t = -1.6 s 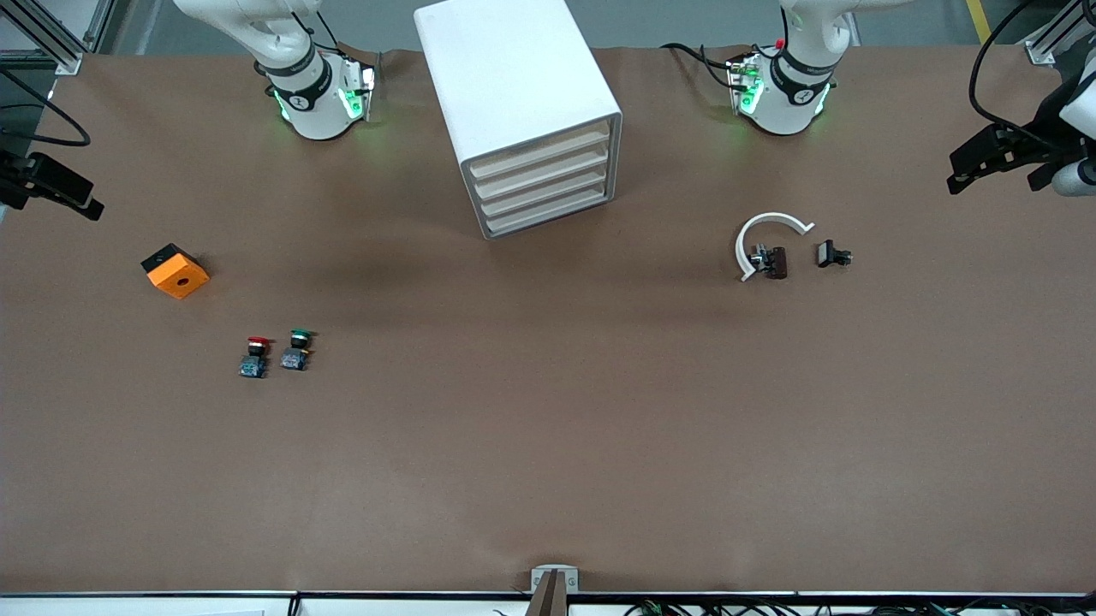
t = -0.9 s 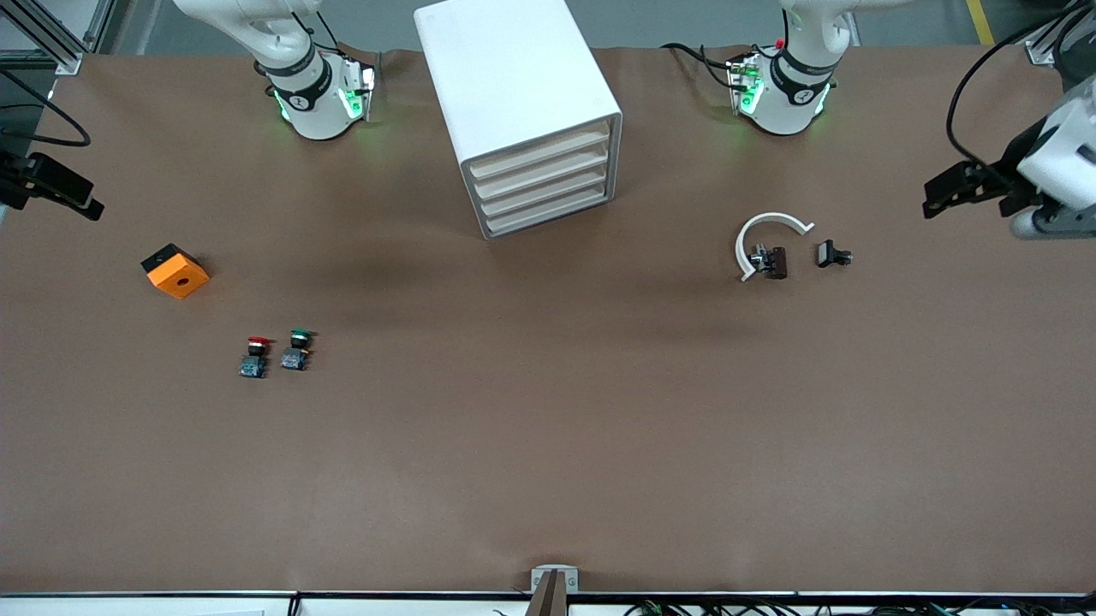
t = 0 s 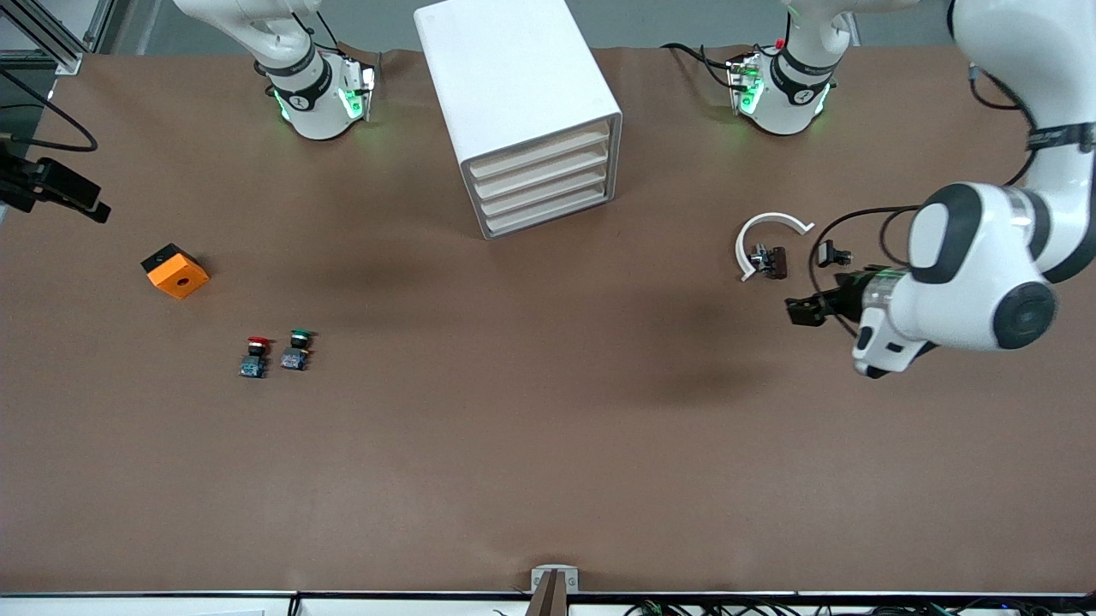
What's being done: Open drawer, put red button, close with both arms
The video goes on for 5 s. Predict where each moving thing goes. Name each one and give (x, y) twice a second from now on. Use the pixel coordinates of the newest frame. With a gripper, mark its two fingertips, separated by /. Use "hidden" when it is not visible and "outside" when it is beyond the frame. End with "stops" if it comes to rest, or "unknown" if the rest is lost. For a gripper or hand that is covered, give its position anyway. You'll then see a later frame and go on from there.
red push button: (255, 358) (255, 358) (255, 358) (255, 358) (255, 358) (255, 358) (253, 355) (247, 347) (253, 308) (334, 257) hidden
white drawer: (526, 121) (526, 121) (526, 121) (526, 121) (526, 121) (526, 121) (529, 131) (544, 167) (556, 200) (557, 209) (557, 209)
robot's left gripper: (793, 303)/(838, 280) (711, 307)/(743, 268) (653, 285)/(662, 240) (599, 256)/(601, 213) (569, 232)/(566, 197) (555, 203)/(551, 179) (551, 184)/(548, 173) (562, 205)/(560, 200) (595, 254)/(593, 250) (619, 291)/(613, 267) (707, 351)/(697, 306)
robot's right gripper: (33, 210)/(102, 220) (93, 252)/(156, 258) (153, 316)/(207, 320) (186, 359)/(235, 359) (212, 370)/(257, 369) (228, 362)/(271, 360) (242, 363)/(262, 362) (239, 358)/(258, 357) (232, 309)/(255, 313) (318, 253)/(340, 265) (452, 210)/(468, 228)

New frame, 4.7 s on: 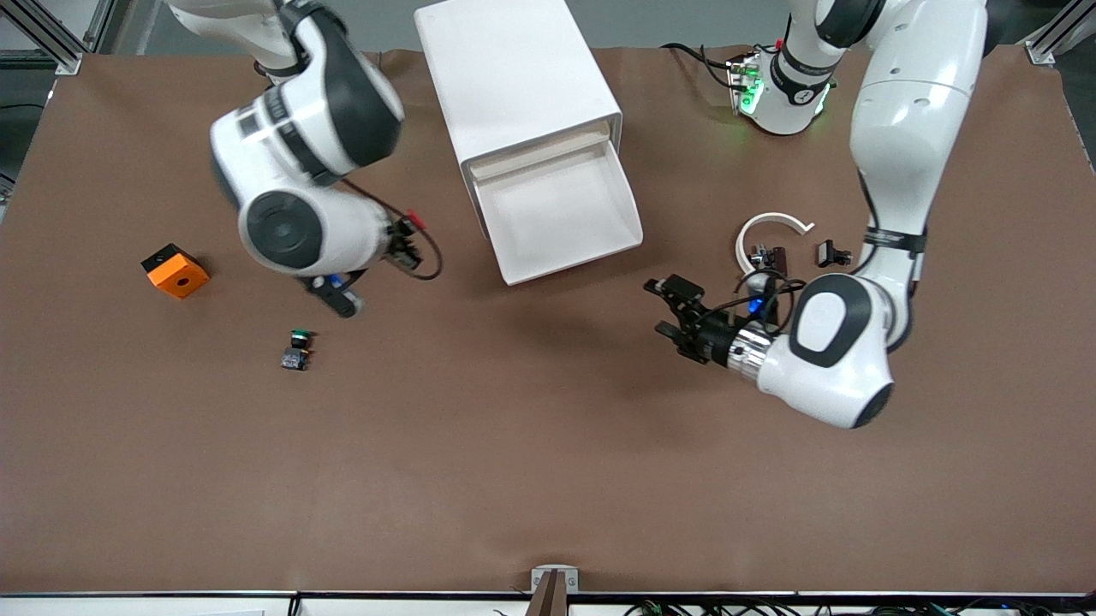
red push button: (404, 236) hidden hidden hidden hidden (551, 236) (551, 236) (551, 236) (551, 236) hidden hidden
white drawer: (557, 209) (557, 209) (557, 209) (557, 209) (557, 209) (557, 209) (557, 209) (557, 209) (556, 206) (545, 175) (534, 144)
robot's left gripper: (655, 322)/(644, 284) (775, 373)/(764, 319) (847, 381)/(838, 322) (841, 367)/(862, 313) (814, 340)/(857, 304) (759, 337)/(804, 311) (699, 336)/(747, 318) (629, 324)/(675, 309) (571, 292)/(615, 275) (549, 259)/(592, 241) (524, 221)/(566, 204)
robot's right gripper: (382, 228)/(401, 244) (502, 211)/(515, 230) (535, 227)/(547, 245) (542, 225)/(555, 245) (538, 214)/(565, 253) (487, 174)/(520, 220) (291, 165)/(344, 198) (131, 211)/(188, 225) (92, 225)/(152, 233) (52, 190)/(116, 195) (27, 173)/(94, 180)

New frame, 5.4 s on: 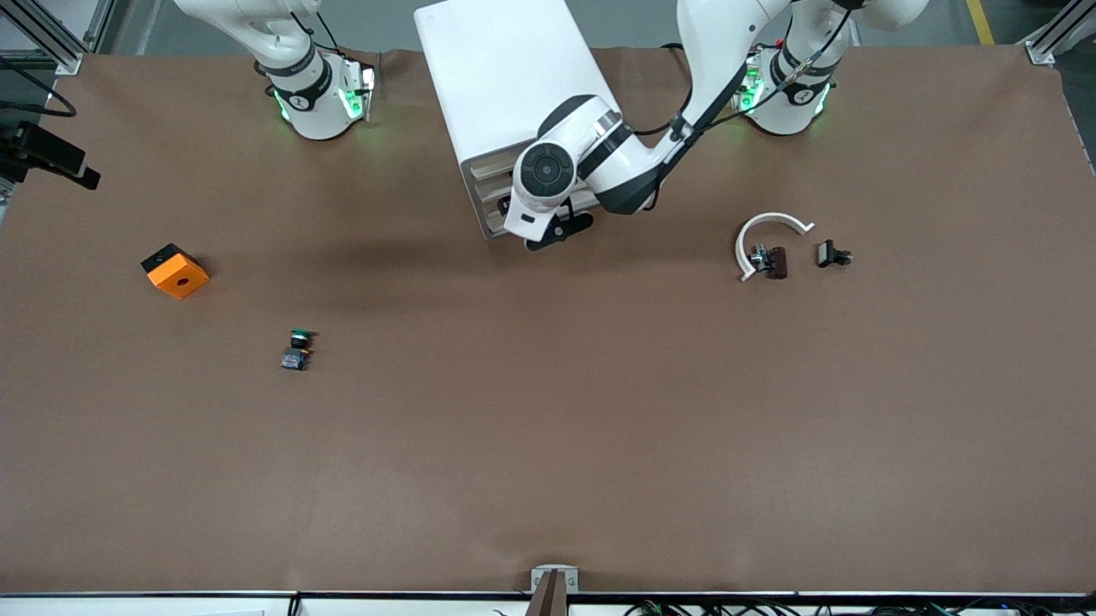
robot's left gripper: (514, 205)/(554, 187) (515, 208)/(555, 188) (593, 302)/(632, 275) (722, 380)/(758, 342) (844, 356)/(886, 316) (924, 316)/(976, 278) (963, 250)/(1031, 226) (951, 194)/(1025, 184) (936, 176)/(1010, 172) (927, 175)/(1000, 173) (922, 181)/(994, 180)
robot's right gripper: (26, 179)/(93, 186) (21, 183)/(90, 189) (21, 183)/(90, 190) (22, 183)/(91, 190) (22, 184)/(91, 191) (23, 184)/(92, 191) (23, 185)/(92, 191) (23, 185)/(92, 191) (23, 185)/(92, 191) (18, 191)/(88, 198) (17, 200)/(87, 207)

